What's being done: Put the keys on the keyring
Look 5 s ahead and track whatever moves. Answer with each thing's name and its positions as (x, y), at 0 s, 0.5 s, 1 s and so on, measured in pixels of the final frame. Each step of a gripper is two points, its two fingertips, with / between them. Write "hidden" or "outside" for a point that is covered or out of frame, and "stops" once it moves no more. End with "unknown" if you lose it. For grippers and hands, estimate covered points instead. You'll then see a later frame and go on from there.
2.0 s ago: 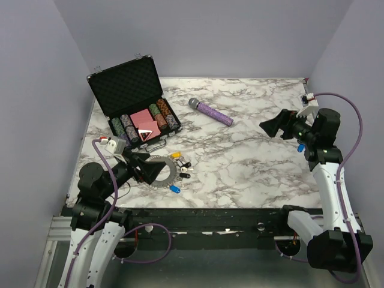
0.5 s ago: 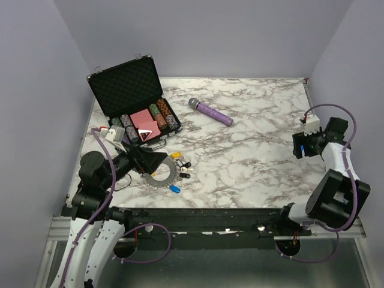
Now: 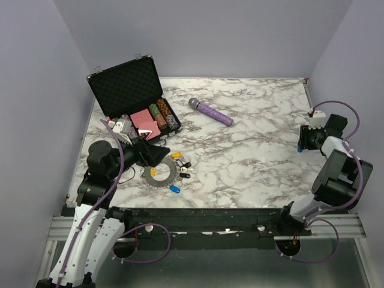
key with blue tag: (301, 148) (301, 148) (301, 148) (301, 148) (301, 148) (303, 148) (294, 140) (254, 158) (237, 173) (231, 183) (230, 185)
robot's left gripper: (156, 145)/(169, 148) (157, 143)/(170, 147) (158, 143)/(171, 147) (158, 143)/(171, 148) (158, 143)/(171, 148) (158, 143)/(171, 148) (160, 144)/(173, 150) (196, 158)/(203, 173) (207, 173)/(211, 187) (220, 182)/(222, 189) (226, 183)/(227, 187)
robot's right gripper: (299, 144)/(308, 144) (302, 143)/(308, 143) (301, 144)/(307, 145) (302, 142)/(307, 143) (303, 142)/(305, 143) (304, 143)/(304, 143) (299, 136)/(299, 136) (251, 149)/(251, 149) (232, 175)/(232, 175) (231, 180)/(231, 180) (230, 182)/(230, 182)

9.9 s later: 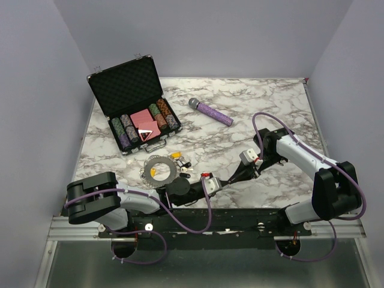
key with blue tag: (229, 185) (228, 185) (227, 185) (227, 185) (227, 185) (228, 185) hidden hidden hidden (255, 156) (253, 154)
robot's left gripper: (229, 183)/(229, 183) (229, 182)/(229, 182) (227, 182)/(227, 182) (227, 181)/(227, 181) (227, 182)/(227, 182) (223, 176)/(227, 184) (200, 165)/(213, 182) (169, 156)/(185, 174) (158, 164)/(173, 182) stops
robot's right gripper: (229, 182)/(229, 181) (229, 183)/(228, 181) (229, 183)/(228, 181) (229, 182)/(228, 181) (228, 182)/(228, 182) (230, 180)/(230, 180) (240, 166)/(240, 166) (265, 164)/(265, 164) (266, 159)/(266, 159) (253, 153)/(253, 153) (249, 152)/(249, 152)

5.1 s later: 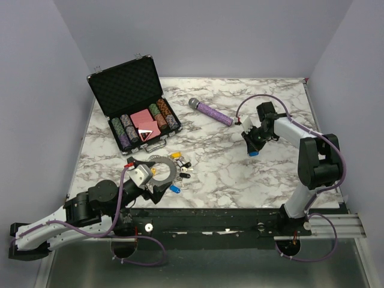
robot's left gripper: (156, 163)/(171, 181) (156, 163)/(171, 181) (156, 163)/(171, 181) (156, 163)/(171, 181) (156, 162)/(171, 180) (167, 165)/(184, 175) (161, 178)/(178, 175) (156, 186)/(167, 182) (150, 188)/(160, 184) stops
robot's right gripper: (249, 152)/(249, 152) (248, 151)/(248, 151) (247, 152)/(248, 150) (247, 150)/(248, 148) (245, 146)/(247, 144) (233, 155)/(237, 144) stops

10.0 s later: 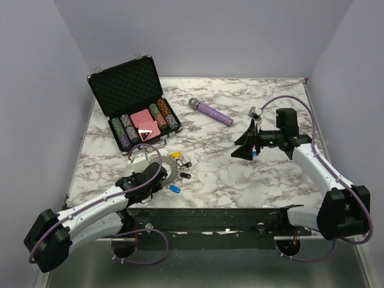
robot's left gripper: (151, 185)/(158, 182) (154, 184)/(160, 182) (160, 182)/(164, 180) (162, 181)/(166, 180) (161, 182)/(165, 181) (154, 184)/(160, 182) (155, 182)/(161, 181) (156, 182)/(162, 180) (157, 182)/(162, 180) (160, 180)/(163, 179) (157, 182)/(162, 181)

